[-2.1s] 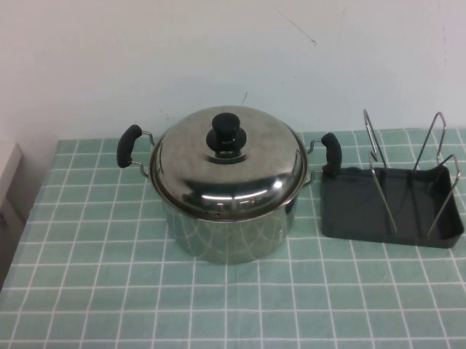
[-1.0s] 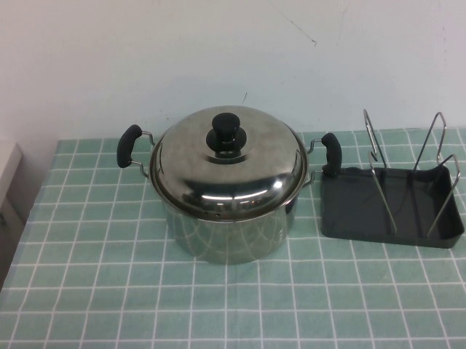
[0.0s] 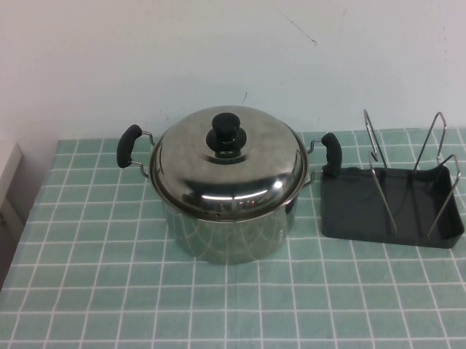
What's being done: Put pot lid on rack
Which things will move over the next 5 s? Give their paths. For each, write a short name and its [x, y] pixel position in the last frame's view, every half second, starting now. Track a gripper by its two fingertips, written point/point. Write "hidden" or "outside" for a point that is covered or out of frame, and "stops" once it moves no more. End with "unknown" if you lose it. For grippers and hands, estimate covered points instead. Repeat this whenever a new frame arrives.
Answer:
steel pot lid with black knob: [229, 163] [229, 163] [229, 163] [229, 163] [229, 163] [229, 163] [229, 161] [265, 106] [350, 79] [419, 109] hidden
robot's left gripper: outside outside [48, 68]/[48, 68] [186, 47]/[187, 47] [204, 76]/[243, 81] [219, 88]/[256, 92] [241, 91]/[260, 98] outside/[264, 9] outside outside outside

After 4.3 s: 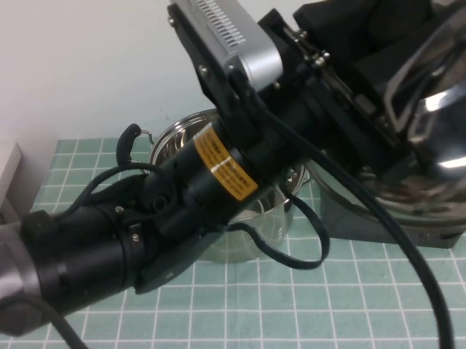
steel pot lid with black knob: [419, 109] hidden hidden hidden [451, 135] [417, 126] [406, 135] [414, 147] stops
robot's left gripper: outside outside outside outside [320, 69]/[322, 70] [309, 179]/[310, 179] [314, 186]/[314, 186] [300, 184]/[300, 184] [120, 180]/[120, 180] [96, 243]/[96, 243] [91, 288]/[91, 288]
robot's right gripper: outside outside outside outside [434, 76]/[438, 77] [385, 58]/[389, 59] [376, 92]/[382, 94] [399, 59]/[424, 68] [426, 62]/[427, 61] outside outside

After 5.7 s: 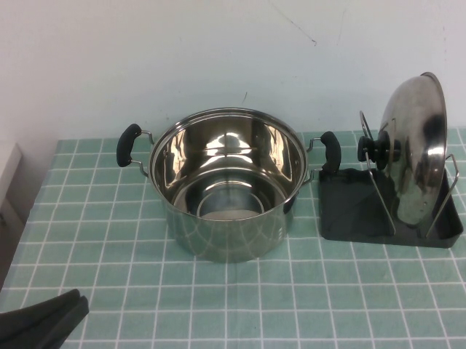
robot's left gripper: [93, 287]/[94, 287] [16, 268]/[16, 268] outside [4, 326]/[4, 326] stops

